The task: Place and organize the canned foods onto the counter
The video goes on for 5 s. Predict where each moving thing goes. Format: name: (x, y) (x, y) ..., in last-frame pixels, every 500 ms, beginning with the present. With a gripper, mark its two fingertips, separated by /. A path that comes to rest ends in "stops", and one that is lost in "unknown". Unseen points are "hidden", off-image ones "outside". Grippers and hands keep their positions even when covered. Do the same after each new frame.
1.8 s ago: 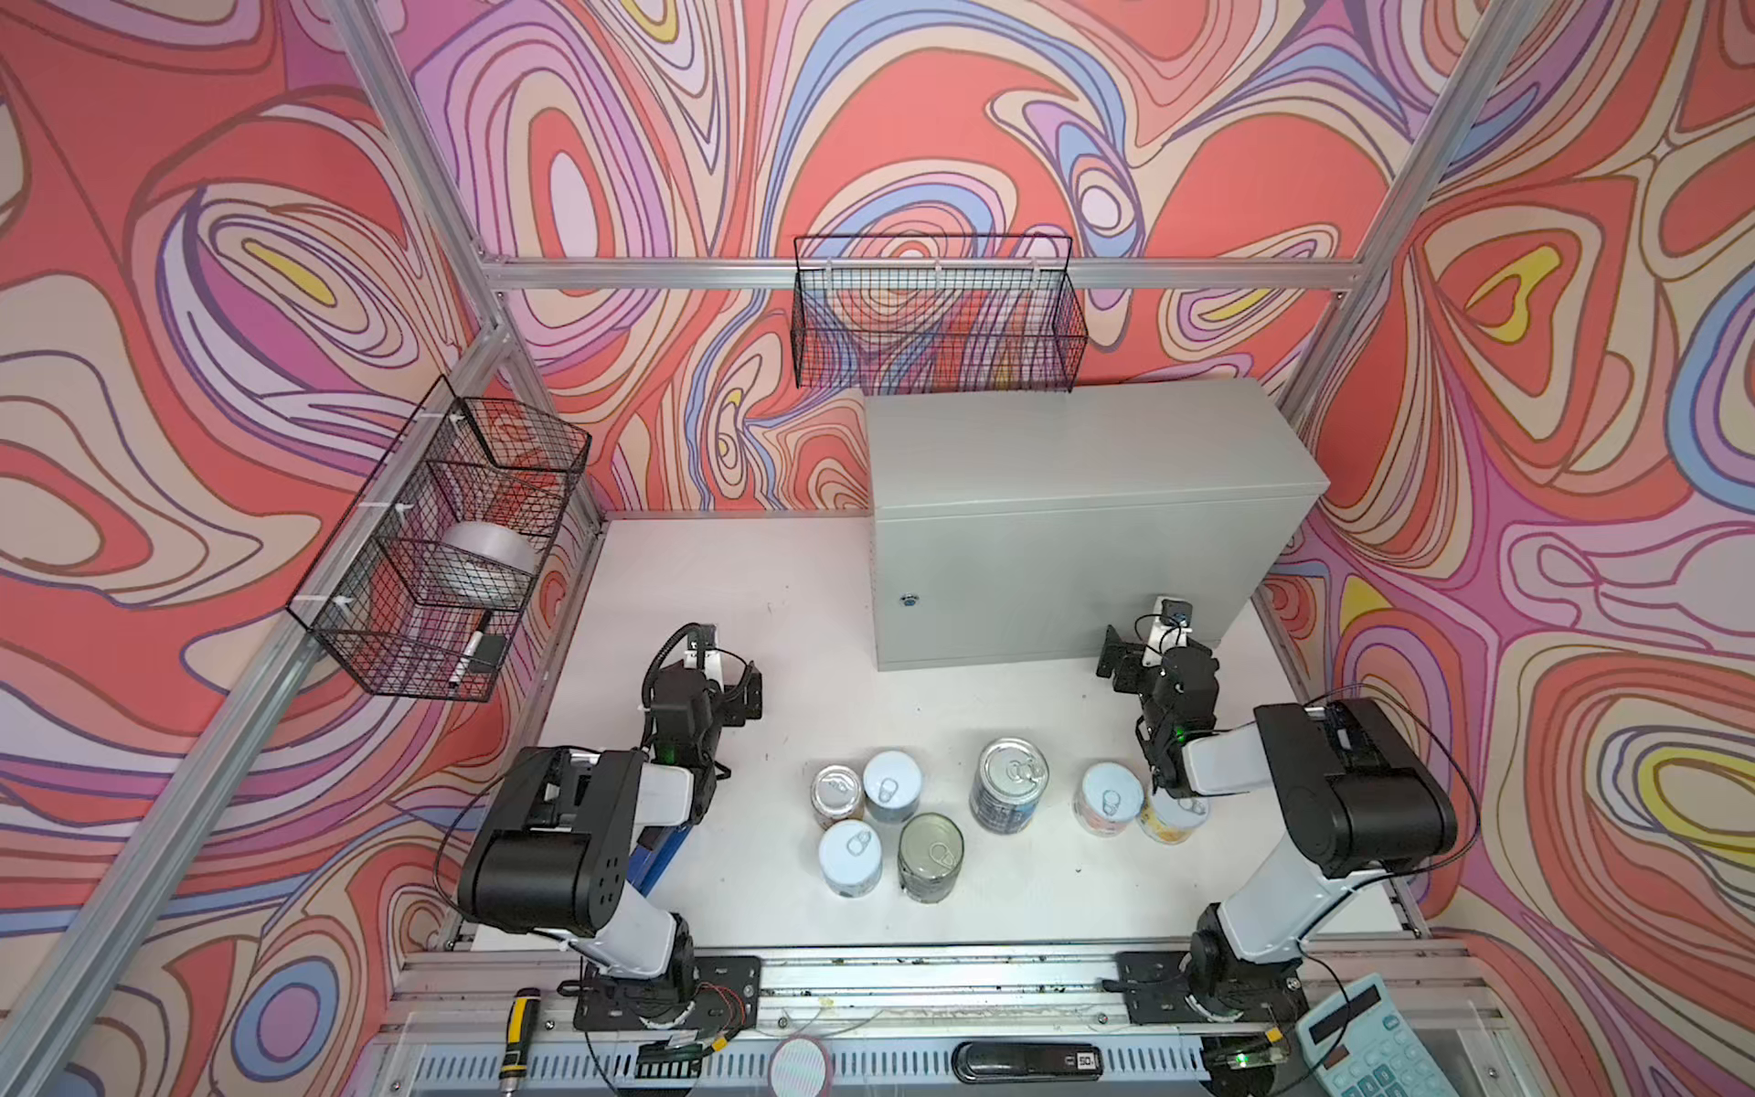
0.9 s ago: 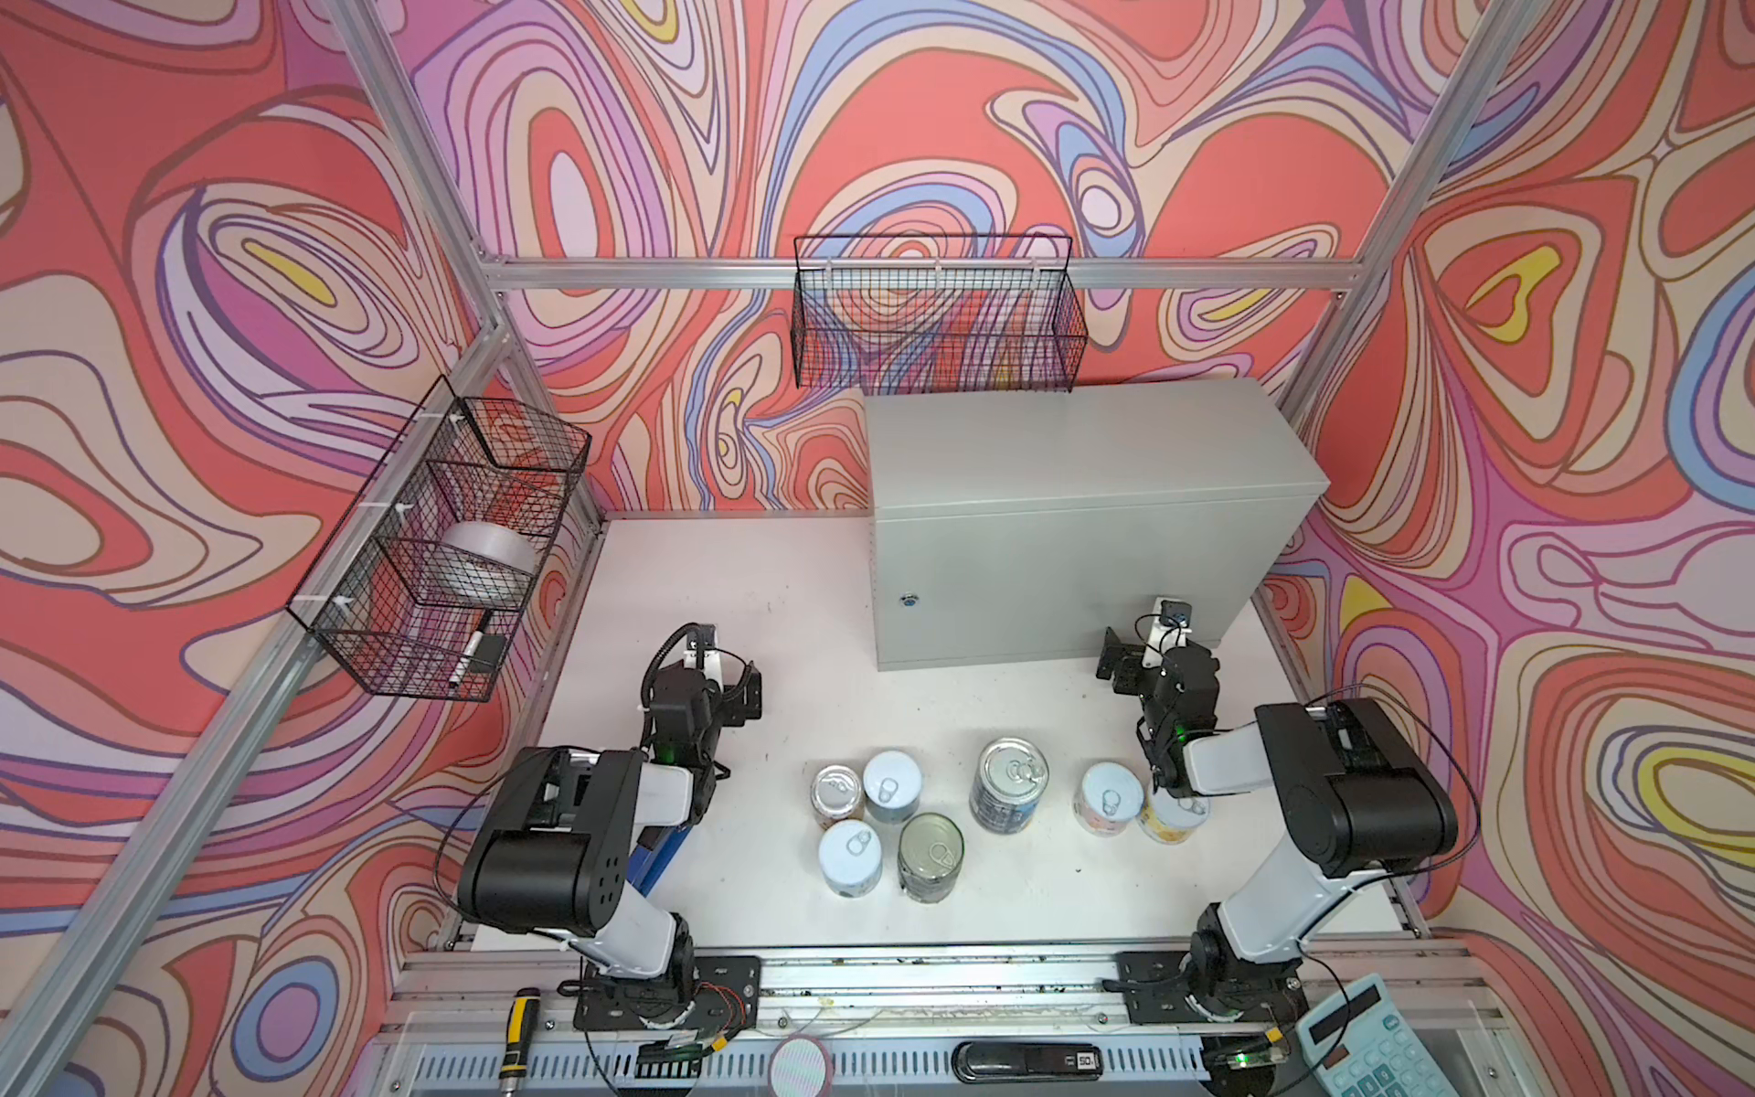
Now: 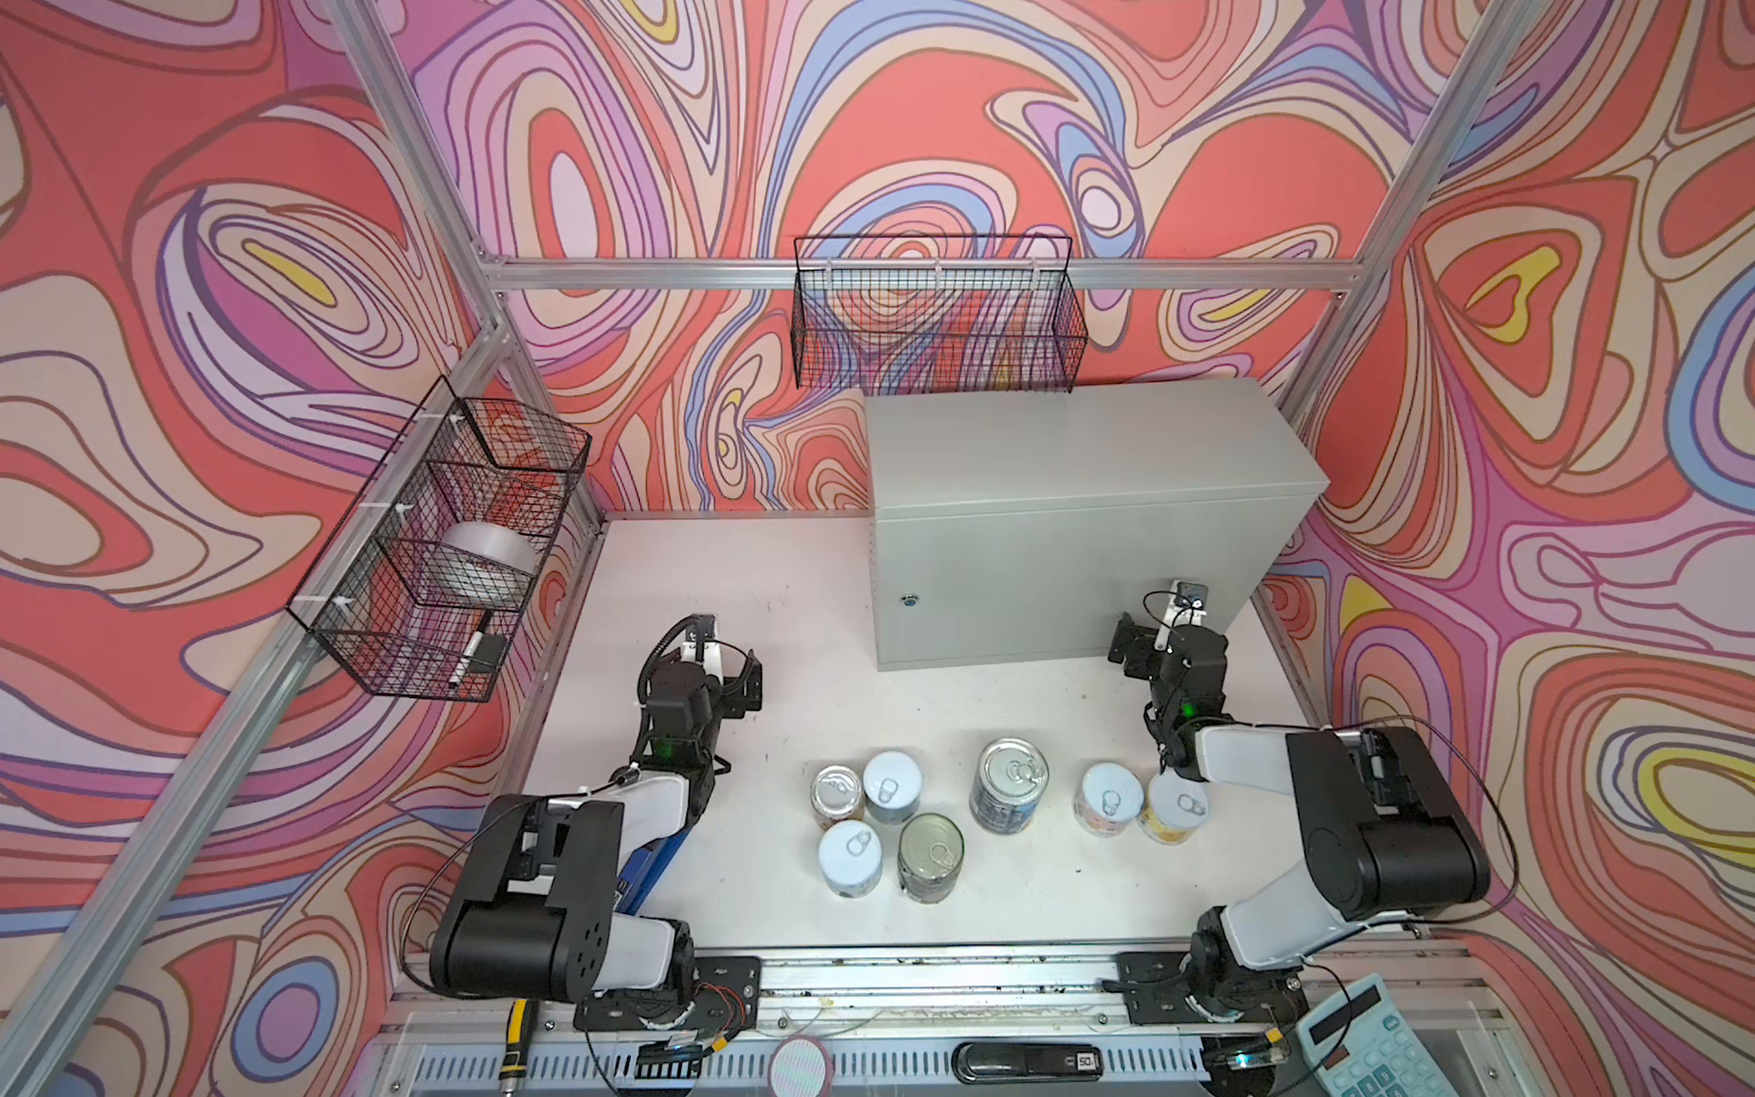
robot's left gripper: (683, 651)/(751, 654) (704, 635)/(775, 642) (756, 642)/(828, 658) (774, 704)/(839, 719) (789, 759)/(852, 772) (794, 781)/(852, 792) (803, 782)/(858, 794) (817, 779)/(866, 790) (803, 769)/(845, 776) (773, 769)/(829, 777) (784, 787)/(842, 799)
robot's right gripper: (1125, 615)/(1192, 627) (1147, 589)/(1217, 608) (1126, 617)/(1192, 636) (1112, 651)/(1174, 669) (1102, 661)/(1160, 678) (1100, 669)/(1155, 686) (1097, 678)/(1152, 696) stops

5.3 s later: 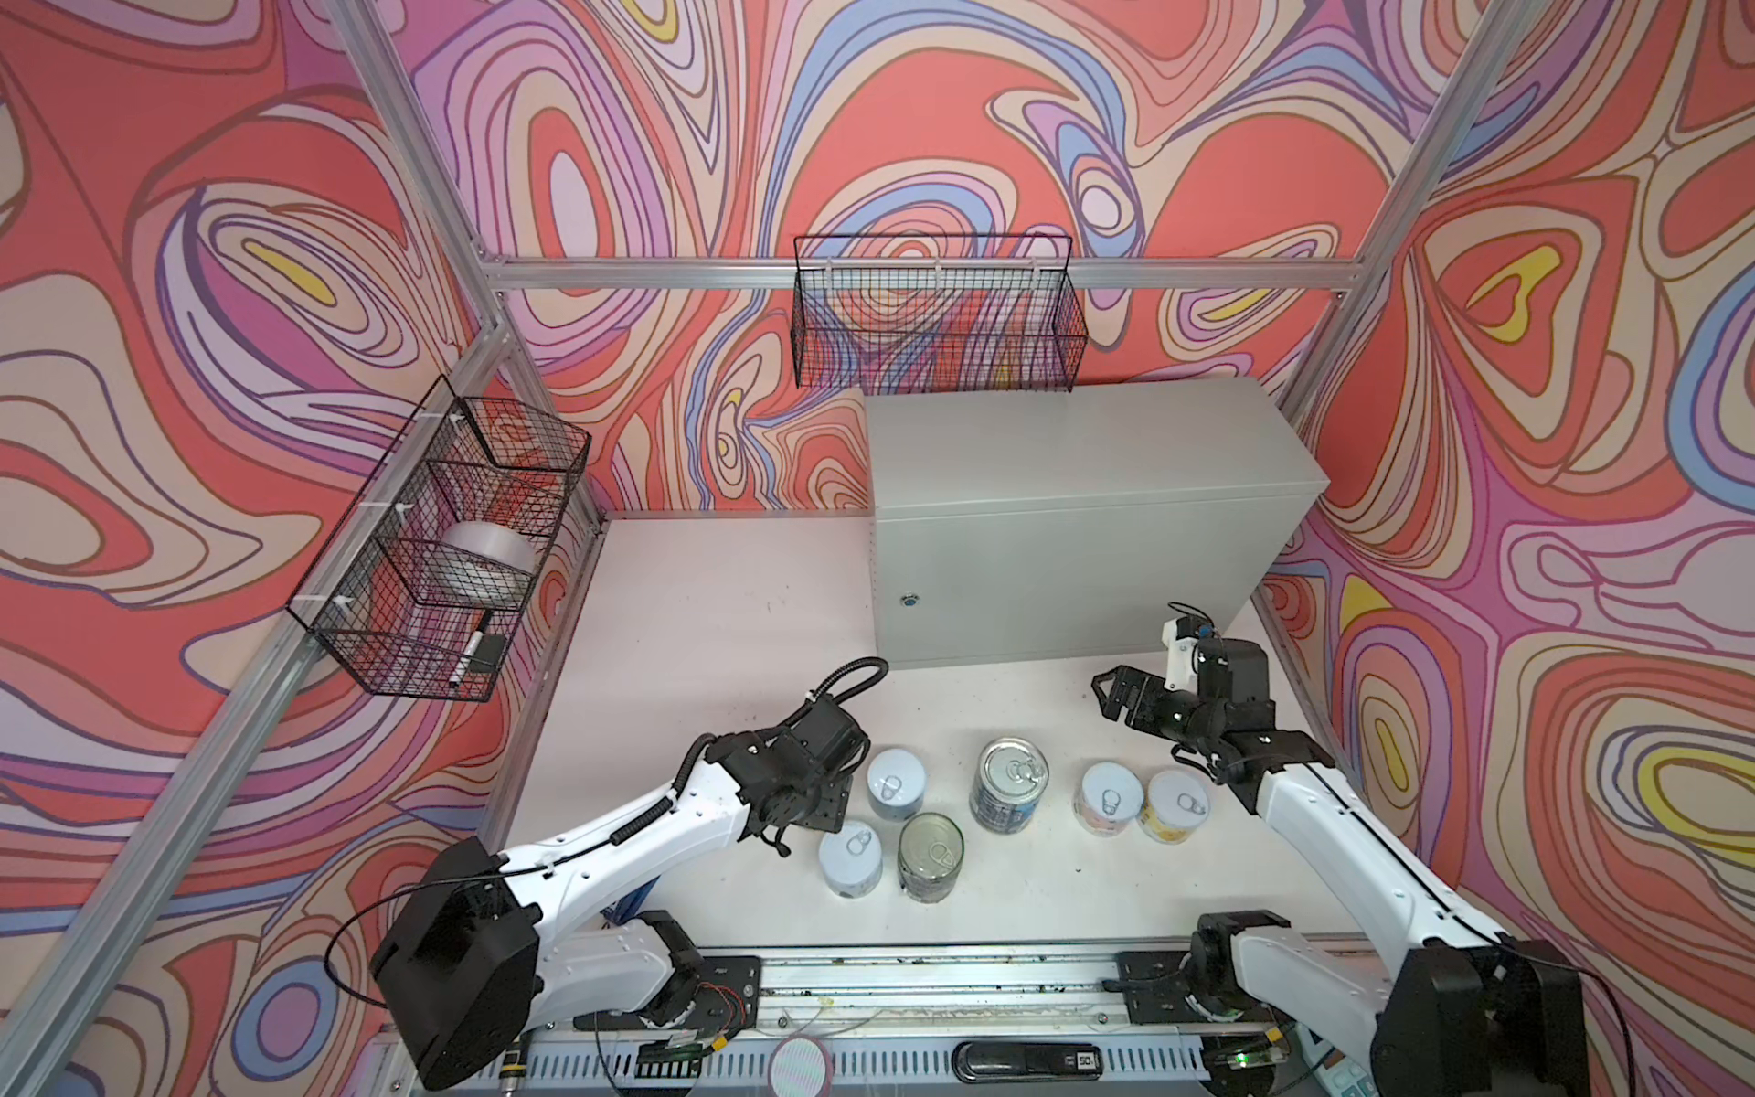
small yellow-orange can: hidden hidden hidden (858, 702) (874, 700) (889, 705) (898, 709) stops
robot's left gripper: (784, 788)/(833, 799) (785, 782)/(833, 794) (795, 752)/(843, 765) (819, 694)/(867, 709) (843, 681)/(891, 699) (857, 684)/(903, 701) (865, 688)/(911, 705) (870, 690)/(915, 707) (870, 684)/(915, 700) (869, 685)/(914, 701) (856, 672)/(924, 693)
robot's right gripper: (1094, 681)/(1149, 699) (1080, 661)/(1131, 673) (1011, 680)/(1053, 658) (961, 724)/(998, 679) (911, 749)/(944, 694) (901, 733)/(937, 681) (884, 735)/(921, 684) (875, 728)/(908, 680) stops

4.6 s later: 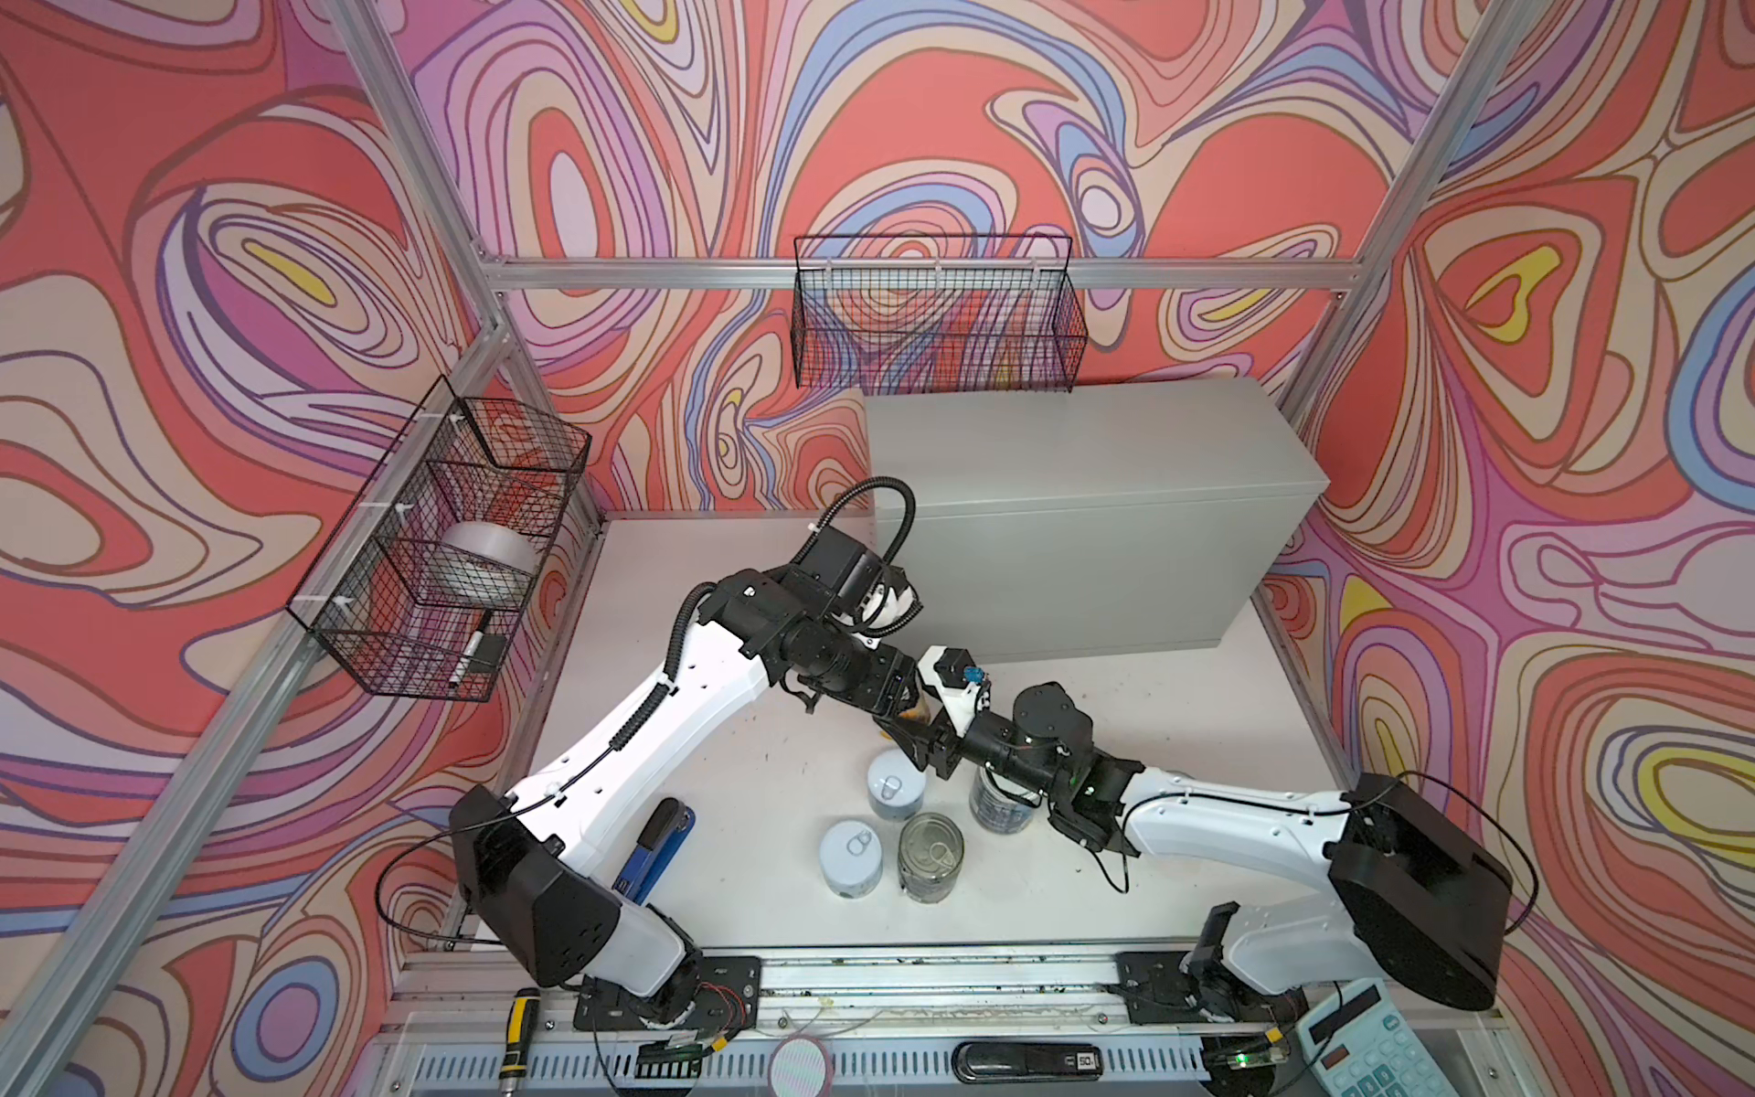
small yellow-orange can: (908, 705) (909, 703) (912, 702) (914, 701) (922, 693) (936, 650) (938, 566) (960, 467) (953, 431) (938, 410) (1070, 403)
robot's left gripper: (869, 685)/(914, 701) (856, 670)/(924, 691) (849, 663)/(916, 679) (842, 660)/(911, 673) (799, 644)/(872, 650) (793, 689)/(861, 693) (790, 698)/(857, 704) (798, 680)/(862, 690) (800, 676)/(864, 689) (795, 694)/(859, 709) (796, 692)/(860, 708)
robot's right gripper: (874, 715)/(903, 676) (878, 716)/(907, 676) (887, 720)/(916, 682) (890, 721)/(919, 682) (902, 708)/(934, 672) (911, 669)/(948, 636) (913, 580)/(959, 551) (930, 470)/(980, 451) (912, 426)/(959, 409) (900, 414)/(945, 399) (1059, 387)/(1111, 383)

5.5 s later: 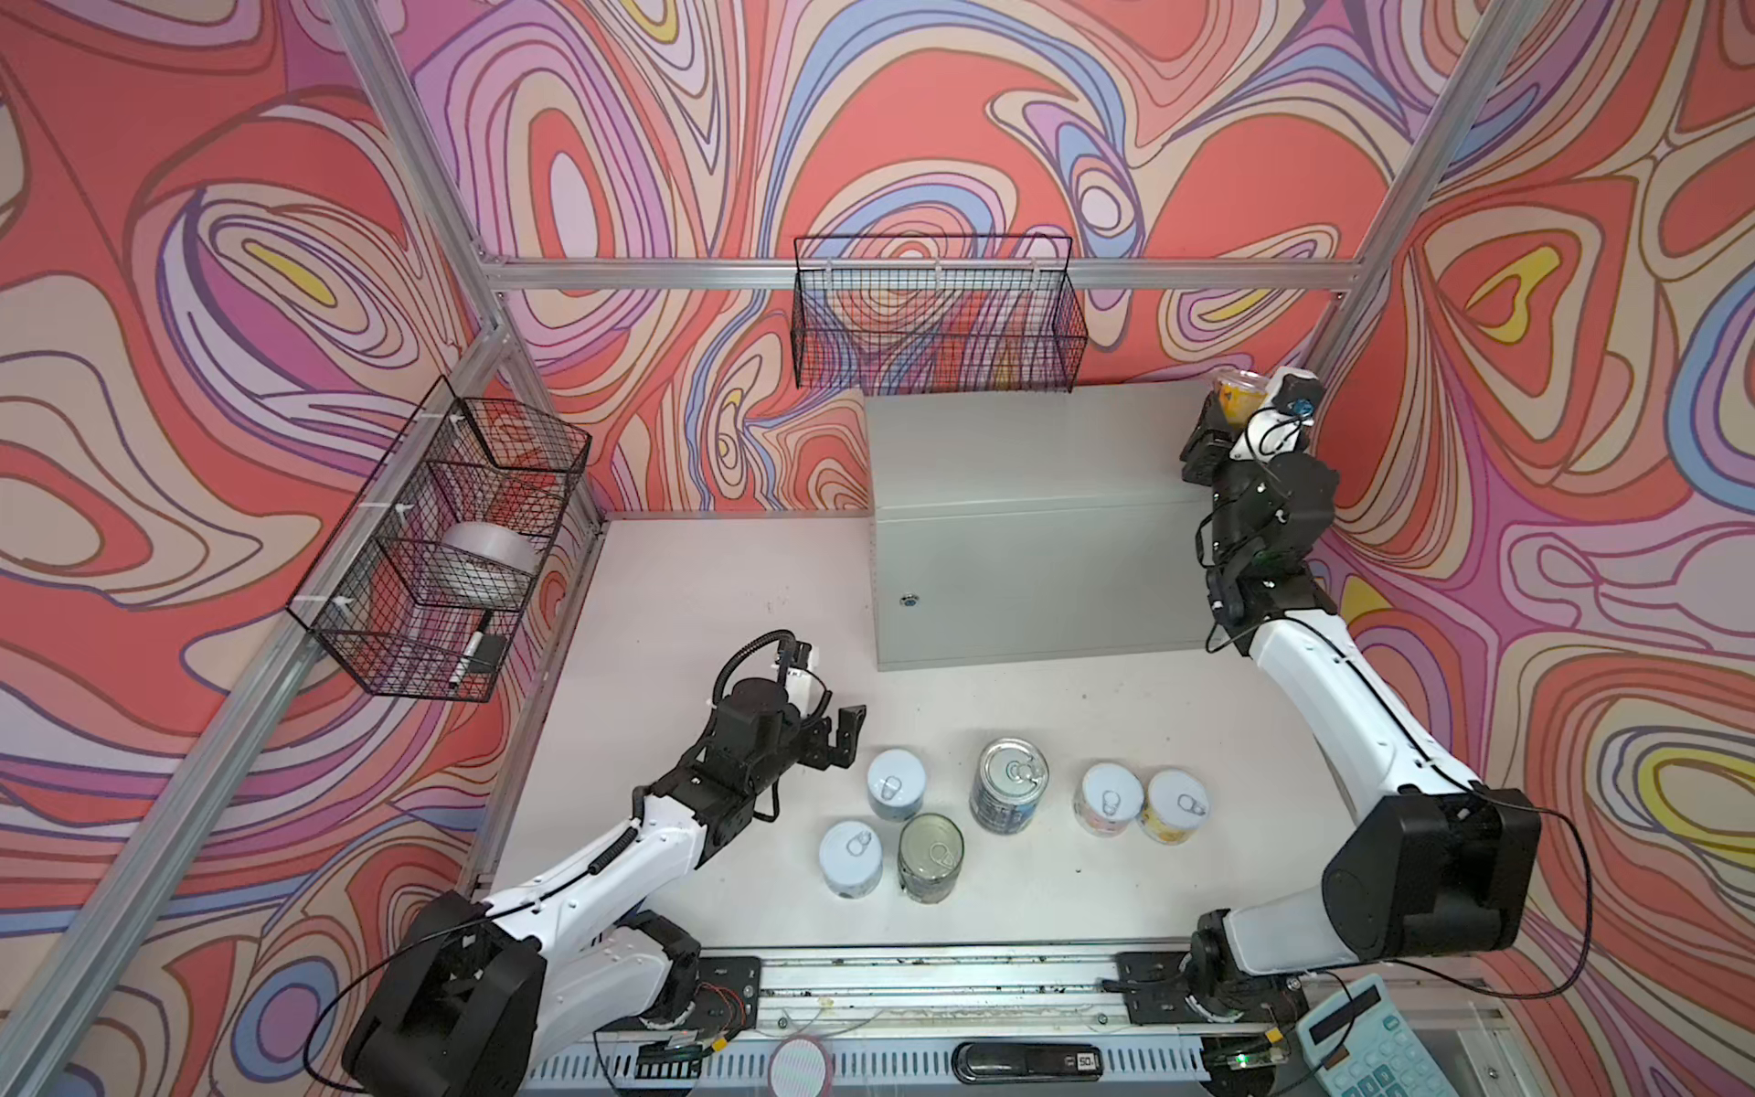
small yellow-orange can: (1240, 400) (1275, 410) stops
robot's right gripper: (1214, 394)/(1269, 405) (1252, 406)/(1304, 422) (1243, 396)/(1296, 410) (1236, 398)/(1299, 414) (1227, 408)/(1299, 424) (1240, 417)/(1316, 437) (1206, 491)/(1269, 512) (1161, 582)/(1212, 605) (1096, 634)/(1140, 651) (992, 713)/(1045, 712) (980, 737)/(1037, 732)

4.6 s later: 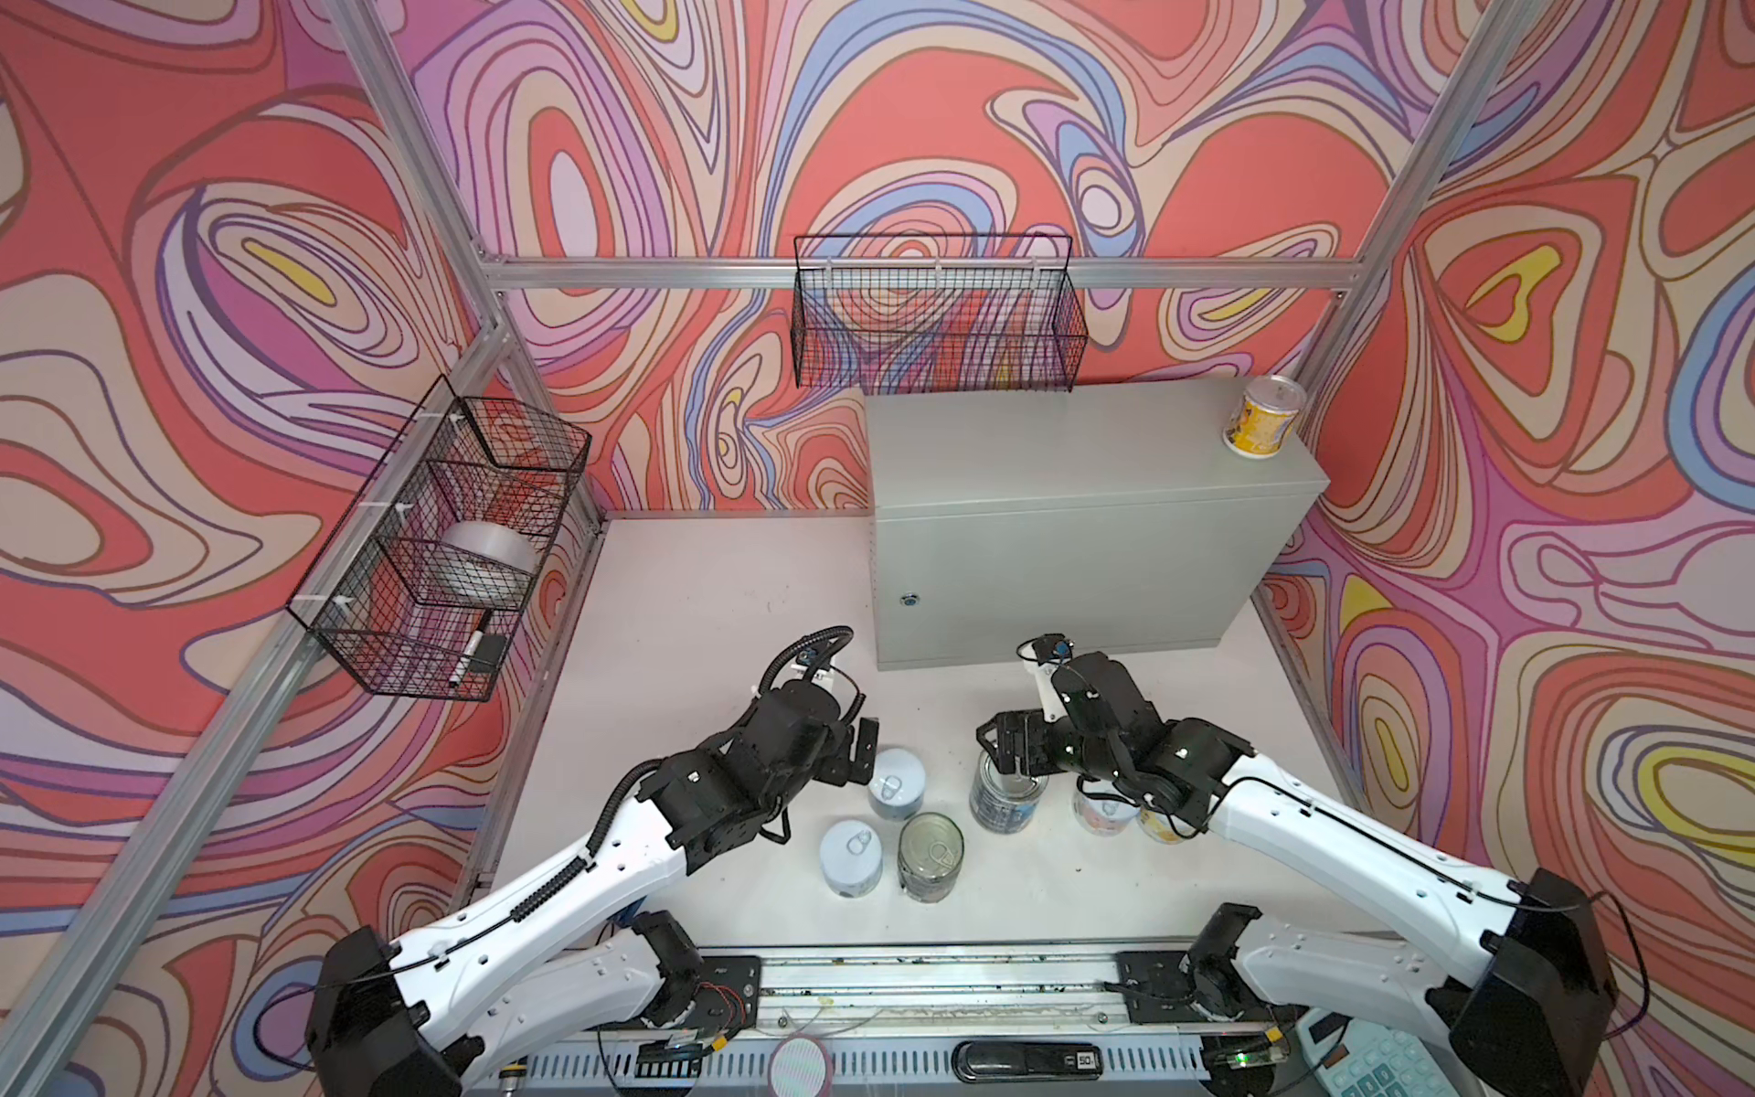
robot's right gripper: (979, 733)/(1034, 727) (979, 742)/(1036, 736) (973, 760)/(1033, 749) (977, 773)/(1045, 758) (969, 778)/(1037, 762) stops

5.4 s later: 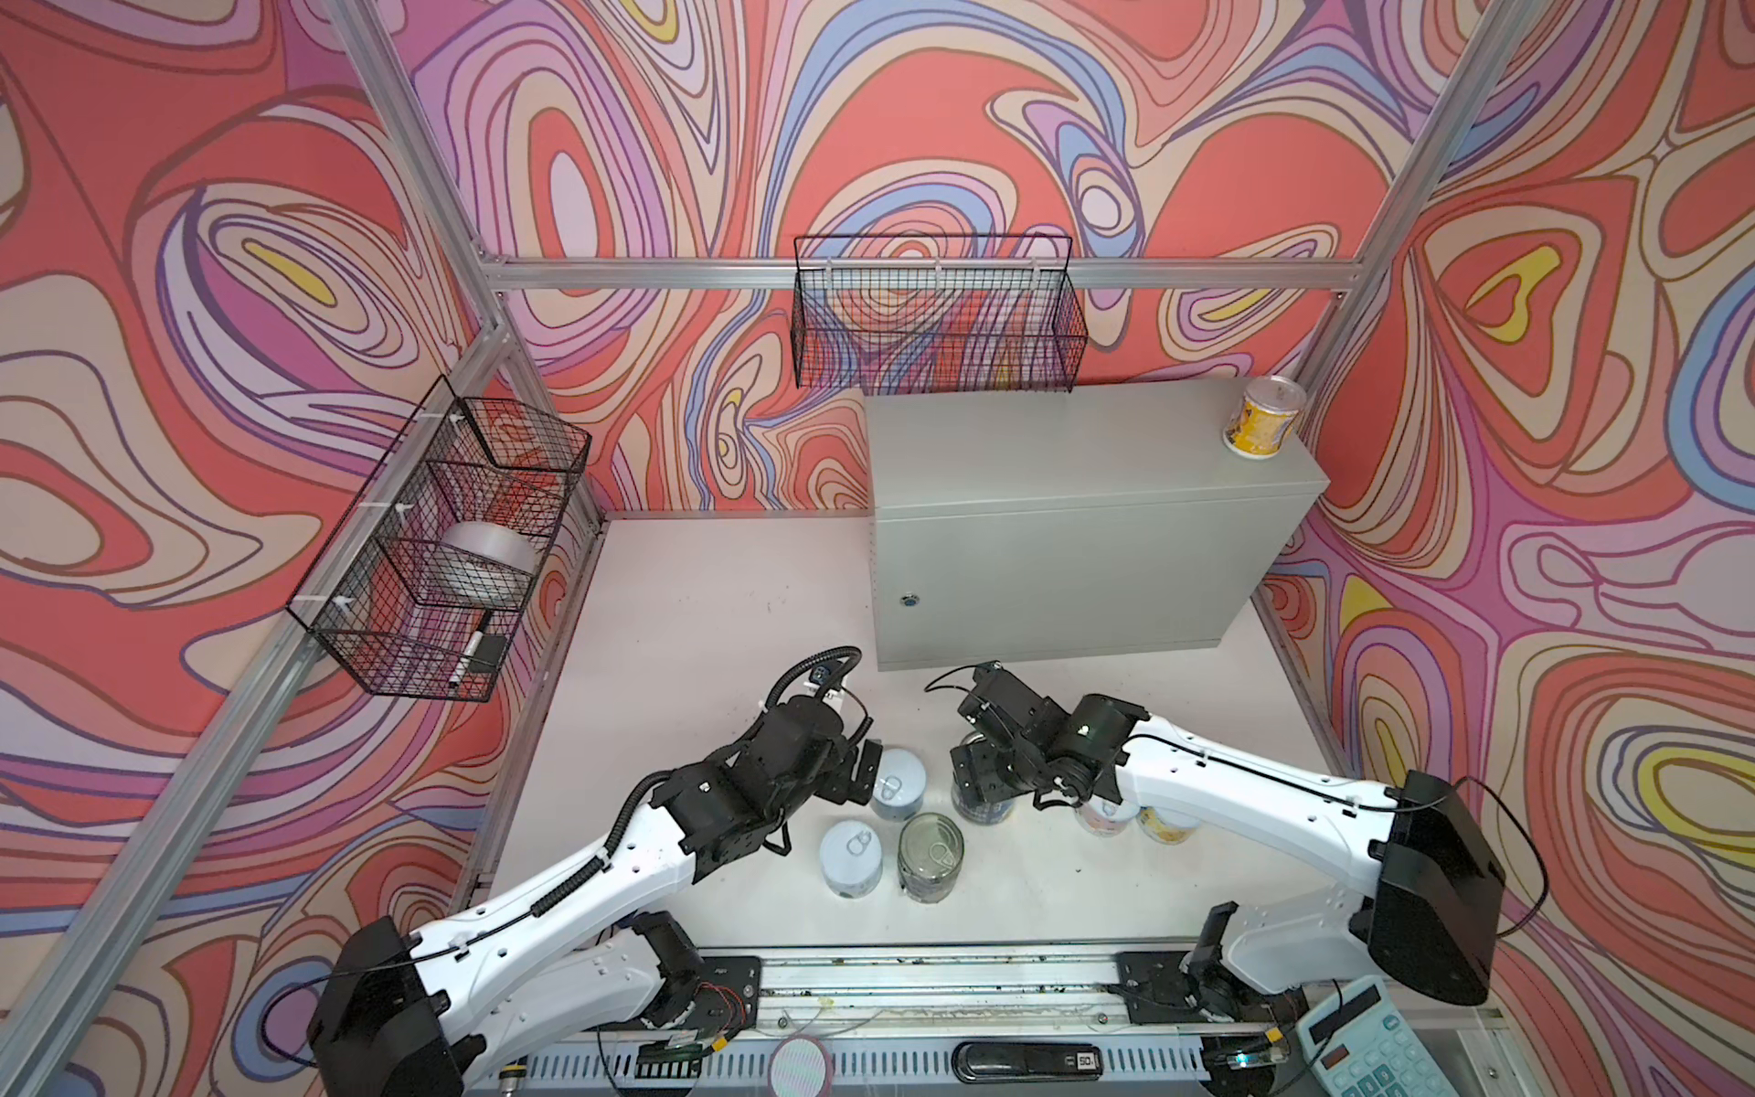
large dark blue can: (984, 776) (982, 771) (979, 754) (982, 730) stops
robot's left gripper: (808, 720)/(877, 745) (809, 725)/(878, 751) (826, 724)/(892, 756) (853, 727)/(912, 769) (894, 719)/(947, 766) (924, 705)/(972, 759) (933, 700)/(978, 758) (943, 702)/(984, 764) (956, 693)/(996, 756) stops
robot's right gripper: (958, 776)/(1020, 759) (953, 771)/(1014, 753) (951, 754)/(1013, 735) (958, 729)/(1020, 713) (957, 716)/(1019, 699) (955, 710)/(1016, 693) (958, 706)/(1018, 692) (961, 705)/(1019, 694) (964, 701)/(1020, 694) stops

